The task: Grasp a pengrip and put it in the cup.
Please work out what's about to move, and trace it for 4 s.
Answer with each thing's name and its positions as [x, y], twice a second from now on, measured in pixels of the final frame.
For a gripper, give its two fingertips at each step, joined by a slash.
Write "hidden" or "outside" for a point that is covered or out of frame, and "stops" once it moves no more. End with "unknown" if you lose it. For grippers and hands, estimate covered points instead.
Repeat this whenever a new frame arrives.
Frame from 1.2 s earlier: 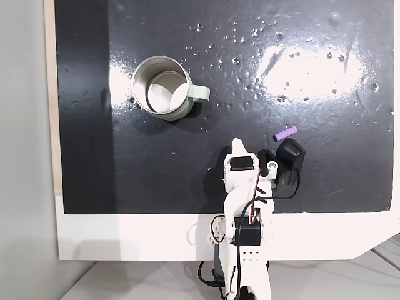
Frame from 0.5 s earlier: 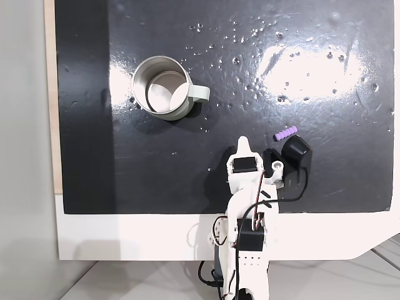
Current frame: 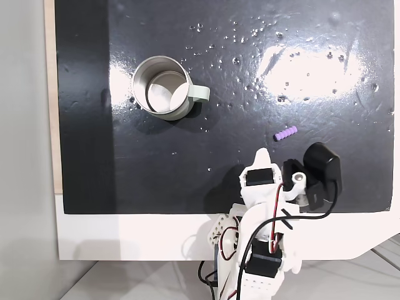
purple pen grip: [286, 133] [286, 133] [286, 133] [286, 133] [286, 133] [289, 134] [271, 124] [234, 91] hidden
gripper: [267, 152]/[266, 151] [284, 142]/[280, 129] [303, 138]/[298, 120] [296, 142]/[290, 125] [292, 143]/[286, 127] [294, 139]/[294, 138] [281, 125]/[281, 124] [250, 97]/[249, 96] [185, 84]/[185, 83]

